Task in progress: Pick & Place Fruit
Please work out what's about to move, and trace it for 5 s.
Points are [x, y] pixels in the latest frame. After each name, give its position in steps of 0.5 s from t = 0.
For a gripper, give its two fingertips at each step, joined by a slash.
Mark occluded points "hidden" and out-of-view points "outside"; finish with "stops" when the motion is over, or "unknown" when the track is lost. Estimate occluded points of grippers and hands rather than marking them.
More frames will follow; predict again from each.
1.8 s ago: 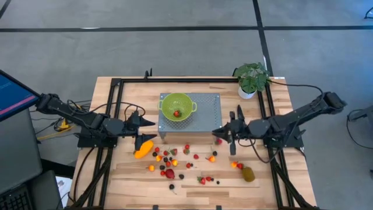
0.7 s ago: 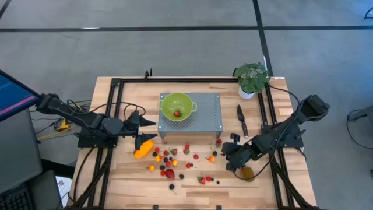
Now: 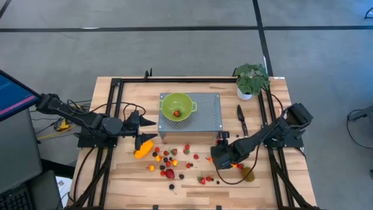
robot's right gripper: [217, 149]/[216, 145] [218, 148]/[217, 144] [221, 150]/[221, 146] [234, 143]/[236, 140] [240, 139]/[242, 136] [237, 135]/[239, 132] [236, 137]/[240, 131] [235, 139]/[238, 134] [235, 138]/[236, 136] [235, 138]/[236, 136] [228, 138]/[228, 137]

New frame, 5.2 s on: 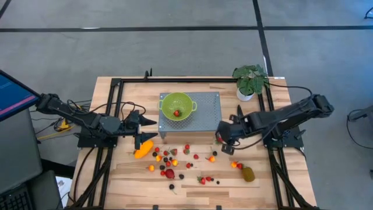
small dark blueberry: hidden hidden [185, 106] [181, 108] [178, 110] stops
robot's right gripper: [220, 138]/[221, 136] [195, 110]/[195, 108] [184, 105]/[184, 103] [183, 107]/[185, 101] [185, 109]/[187, 99] [207, 121]/[208, 115] [218, 138]/[219, 136] [232, 156]/[233, 154] [233, 163]/[235, 157] [233, 168]/[236, 159] [230, 169]/[233, 160]

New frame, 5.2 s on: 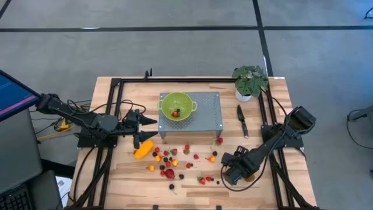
yellow-orange cherry: [231, 167] hidden hidden hidden hidden hidden hidden [184, 104] [183, 105] [181, 107] [181, 107]
robot's right gripper: [229, 170]/[233, 161] [231, 170]/[233, 163] [232, 169]/[233, 165] [227, 168]/[228, 164] [205, 159]/[205, 155] [186, 129]/[185, 125] [180, 107]/[181, 103] [184, 107]/[184, 103] [183, 107]/[185, 100] [183, 109]/[185, 99] [194, 129]/[195, 119]

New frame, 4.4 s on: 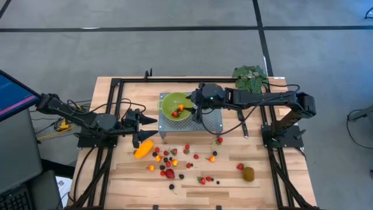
robot's right gripper: [184, 108]/[186, 99] [190, 123]/[191, 113] [214, 150]/[215, 140] [229, 163]/[232, 153] [236, 166]/[240, 157] [238, 170]/[242, 161] [238, 170]/[241, 161] [238, 166]/[242, 158] [238, 162]/[240, 159] [236, 161]/[239, 156] [238, 167]/[243, 159]

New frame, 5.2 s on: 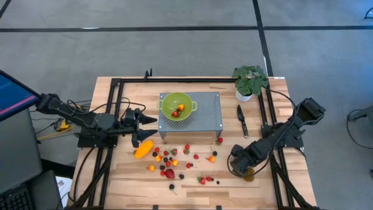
red strawberry: hidden hidden hidden hidden hidden [207, 146] [197, 130] [187, 115] [181, 111] stops
robot's right gripper: [240, 167]/[245, 159] [241, 166]/[245, 161] [241, 165]/[243, 160] [240, 166]/[242, 161] [226, 164]/[226, 160] [204, 145]/[203, 140] [182, 111]/[182, 106] [179, 108]/[179, 103] [179, 108]/[180, 100] [180, 109]/[181, 100] [199, 125]/[198, 118]

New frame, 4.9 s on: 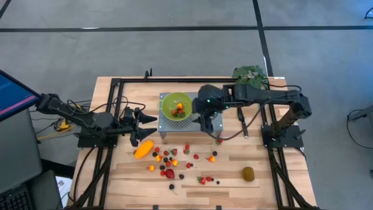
robot's right gripper: [193, 122]/[193, 114] [211, 135]/[211, 130] [216, 140]/[216, 135] [227, 146]/[227, 141] [227, 160]/[227, 155] [216, 160]/[216, 156] [211, 162]/[211, 154] [210, 165]/[210, 155] [211, 164]/[211, 156] [211, 161]/[211, 157] [210, 161]/[210, 157]

